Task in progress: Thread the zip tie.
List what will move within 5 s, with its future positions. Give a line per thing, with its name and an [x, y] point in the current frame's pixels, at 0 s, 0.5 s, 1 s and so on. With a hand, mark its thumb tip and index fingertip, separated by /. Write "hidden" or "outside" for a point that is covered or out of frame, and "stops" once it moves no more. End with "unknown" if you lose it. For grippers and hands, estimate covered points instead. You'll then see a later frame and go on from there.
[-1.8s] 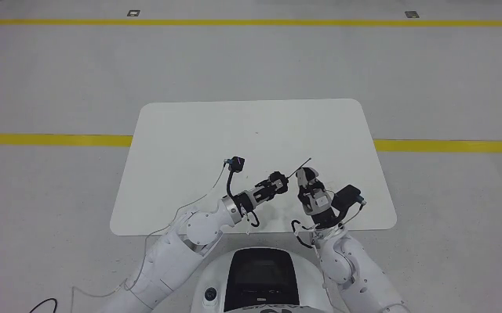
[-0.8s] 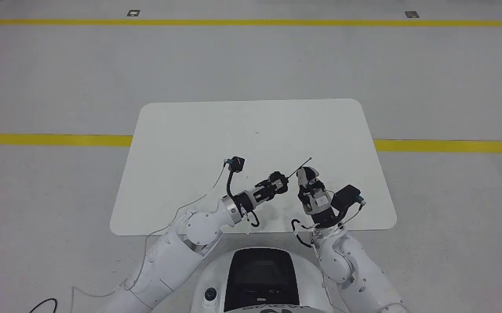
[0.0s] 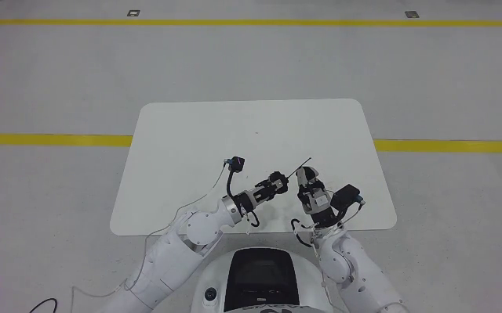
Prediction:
black zip tie: [299, 167] [298, 167] [301, 167] [306, 169] [311, 171] [311, 170] [309, 170] [308, 169] [304, 173] stops
hand on the right: [300, 169]/[302, 167] [298, 169]/[301, 167] [301, 169]/[304, 167] [306, 171]/[309, 169] [311, 173]/[314, 171] [311, 173]/[314, 171] [309, 172]/[312, 170] [307, 172]/[310, 169] [304, 175]/[307, 173] stops

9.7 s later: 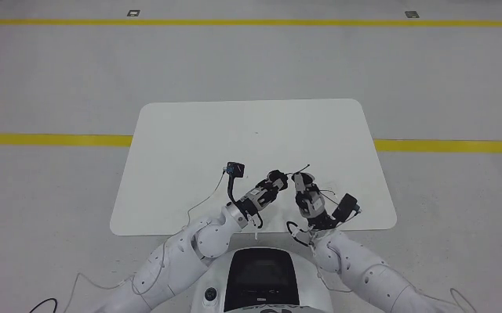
black zip tie: [297, 172] [297, 173] [296, 173] [296, 173] [296, 174] [293, 169] [285, 160] [287, 161] [288, 161] stops
black zip tie: [282, 178] [282, 178] [282, 178] [282, 178] [282, 178] [280, 176] [275, 170] [278, 173] [282, 175] [284, 176] [287, 177]
hand on the left: [282, 180]/[285, 175] [282, 180]/[285, 175] [282, 180]/[285, 175] [282, 180]/[285, 175] [282, 180]/[285, 175] [279, 176]/[282, 172] [271, 169]/[275, 166] [274, 171]/[279, 169] [276, 172]/[282, 172] [277, 173]/[284, 173] [279, 175]/[288, 175]
hand on the right: [296, 175]/[300, 173] [296, 175]/[300, 173] [296, 175]/[300, 173] [296, 176]/[300, 174] [295, 177]/[298, 174] [295, 187]/[313, 174] [296, 197]/[327, 174] [293, 199]/[327, 176] [289, 200]/[326, 177] [287, 200]/[324, 176] [285, 198]/[322, 174]

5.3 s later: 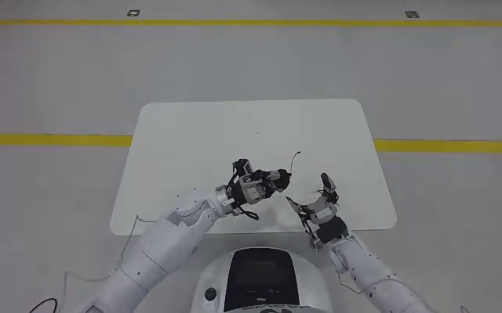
black zip tie: [292, 161] [295, 161] [297, 161] [297, 161] [296, 162] [298, 163] [297, 165] [297, 166] [296, 168] stops
hand on the right: [286, 196]/[323, 174] [287, 194]/[322, 172] [289, 190]/[310, 172] [292, 185]/[300, 174] [295, 182]/[297, 176] [296, 181]/[296, 177] [296, 181]/[296, 177] [298, 181]/[298, 178] [299, 181]/[299, 178] stops

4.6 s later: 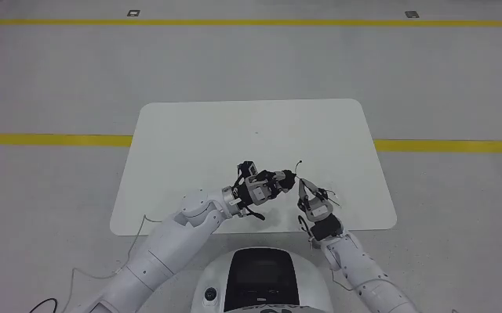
black zip tie: [296, 170] [296, 172] [297, 174] [298, 175] [299, 176] [300, 176] [301, 176] [303, 176] [304, 176] stops
hand on the right: [300, 181]/[300, 178] [302, 180]/[303, 178] [304, 180]/[305, 178] [306, 180]/[307, 178] [308, 180]/[308, 178] [310, 181]/[310, 178] [311, 180]/[312, 178] [312, 180]/[313, 178] [314, 179]/[315, 177] stops

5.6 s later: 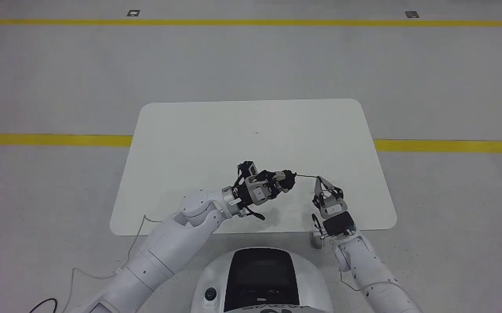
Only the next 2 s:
black zip tie: [292, 177] [292, 177] [293, 174] [289, 170] [287, 167]
hand on the left: [284, 174]/[293, 174] [284, 174]/[293, 174] [285, 171]/[293, 172] [281, 168]/[290, 168] [278, 166]/[288, 166]
hand on the right: [318, 178]/[318, 176] [315, 184]/[343, 171] [325, 187]/[361, 173] [328, 188]/[363, 174] [329, 189]/[365, 175]

